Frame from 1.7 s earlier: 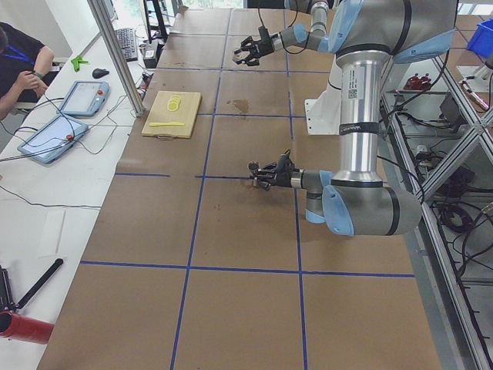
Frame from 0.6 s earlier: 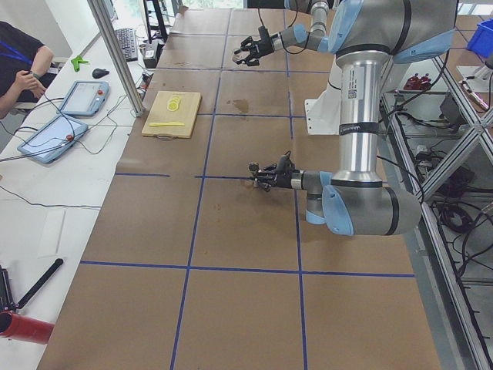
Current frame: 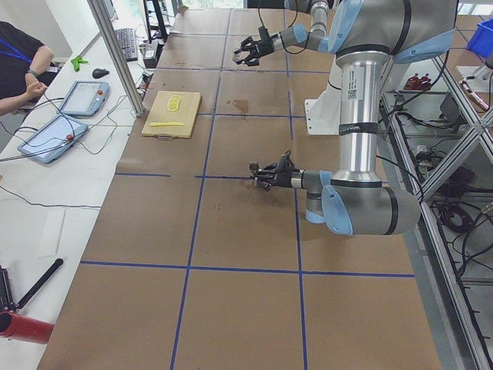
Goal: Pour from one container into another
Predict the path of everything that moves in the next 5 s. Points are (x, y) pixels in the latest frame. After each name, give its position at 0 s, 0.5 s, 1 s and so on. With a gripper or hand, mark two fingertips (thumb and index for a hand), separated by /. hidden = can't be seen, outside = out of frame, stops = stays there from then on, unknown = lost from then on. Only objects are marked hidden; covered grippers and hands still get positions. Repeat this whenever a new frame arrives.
hand on the left: (39, 82)/(46, 87) (38, 79)/(45, 83) (37, 75)/(43, 80) stops
hand on the right: (33, 87)/(36, 95) (37, 88)/(37, 96) (41, 89)/(38, 97) stops
robot's left gripper: (251, 177)/(252, 173) (251, 176)/(253, 173) (251, 177)/(253, 174) (251, 178)/(253, 173) (250, 180)/(256, 169) (251, 178)/(258, 162) (250, 170)/(259, 154) (250, 169)/(259, 153) (248, 170)/(257, 154) (239, 165)/(250, 150) (225, 165)/(240, 152)

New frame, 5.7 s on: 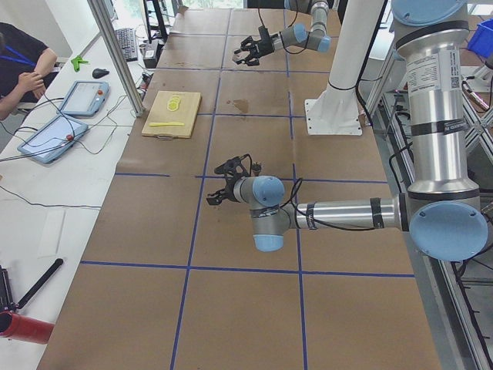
small clear glass cup: (238, 56) (238, 56) (238, 56) (238, 56) (239, 55) (240, 53) (241, 52) (243, 50) (245, 54) (247, 59) (249, 63)
robot's left gripper: (211, 194)/(230, 183) (203, 238)/(222, 222) (208, 273)/(223, 250) (228, 298)/(237, 270) (230, 297)/(236, 266) (227, 293)/(233, 263) (227, 292)/(233, 262) stops
robot's right gripper: (236, 61)/(233, 53) (236, 61)/(233, 53) (236, 61)/(233, 53) (235, 61)/(233, 52) (235, 61)/(233, 52) (237, 57)/(235, 49) (239, 54)/(237, 47) (241, 54)/(240, 48) (241, 59)/(241, 54) (242, 64)/(243, 59) (246, 68)/(246, 63)

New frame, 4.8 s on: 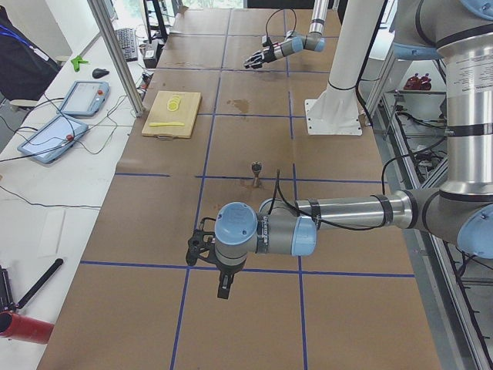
robot's right gripper: (245, 67)/(245, 62) (247, 68)/(247, 64) (248, 69)/(248, 64) (248, 70)/(248, 65) (249, 71)/(250, 63) (249, 69)/(250, 60) (246, 58)/(247, 49) (239, 53)/(239, 44) (232, 39)/(232, 31) (237, 16)/(235, 9) (247, 3)/outside

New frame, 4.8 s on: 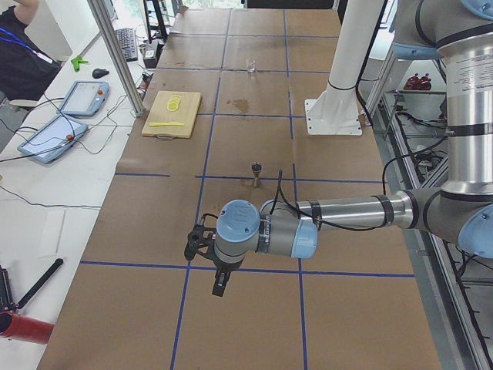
hand on the right: outside outside outside outside (28, 34)/(20, 40) (36, 65)/(30, 73) (42, 90)/(38, 98) stops
robot's left gripper: (219, 288)/(228, 259) (219, 289)/(228, 259) (222, 290)/(231, 261) (223, 293)/(231, 263) (227, 295)/(234, 265) (230, 294)/(236, 264) (229, 293)/(236, 264) (227, 292)/(235, 263) (227, 291)/(235, 261) stops
robot's right gripper: (243, 5)/outside (255, 3)/outside (258, 2)/outside (259, 2)/outside (261, 6)/outside (258, 8)/(256, 2) stops

